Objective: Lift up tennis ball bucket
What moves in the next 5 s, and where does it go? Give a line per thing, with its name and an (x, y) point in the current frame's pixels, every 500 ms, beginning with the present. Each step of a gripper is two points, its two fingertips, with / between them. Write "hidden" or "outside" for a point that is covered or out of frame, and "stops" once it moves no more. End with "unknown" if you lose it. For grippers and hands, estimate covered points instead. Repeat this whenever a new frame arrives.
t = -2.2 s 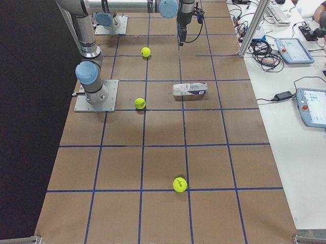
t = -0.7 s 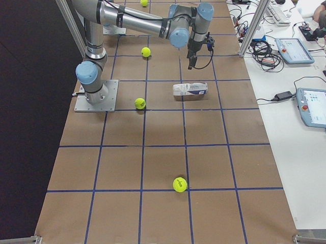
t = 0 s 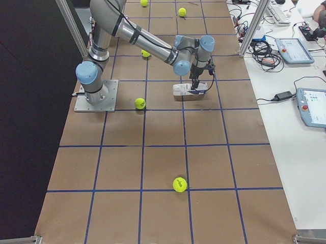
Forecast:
clear tennis ball can with white label: (190, 89) (190, 89) (191, 88) (193, 81) (195, 66) (197, 51) stops
left gripper: (194, 90)/(195, 85) (195, 93)/(195, 87) (196, 93)/(197, 87) (198, 84)/(197, 79) (201, 64)/(196, 61) (203, 45)/(195, 44) (202, 46)/(193, 45) (202, 47)/(192, 46) (204, 45)/(191, 46) (200, 46)/(192, 44) (196, 46)/(194, 42)

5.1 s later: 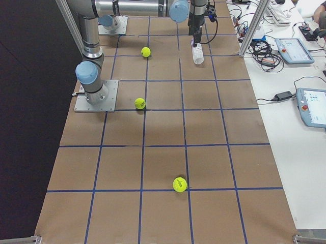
clear tennis ball can with white label: (198, 52) (198, 52) (198, 52) (198, 50) (198, 44) (198, 39) (197, 34) stops
left gripper: (195, 46)/(194, 42) (192, 46)/(191, 42) (189, 46)/(189, 42) (186, 46)/(187, 42) stops
right gripper: (191, 34)/(199, 34) (192, 36)/(199, 36) (193, 38)/(199, 38) (194, 37)/(199, 37) (195, 32)/(200, 32) (196, 26)/(200, 26) (196, 22)/(200, 22) (195, 19)/(200, 19) (195, 20)/(200, 20) (195, 20)/(200, 20) (193, 17)/(202, 17)

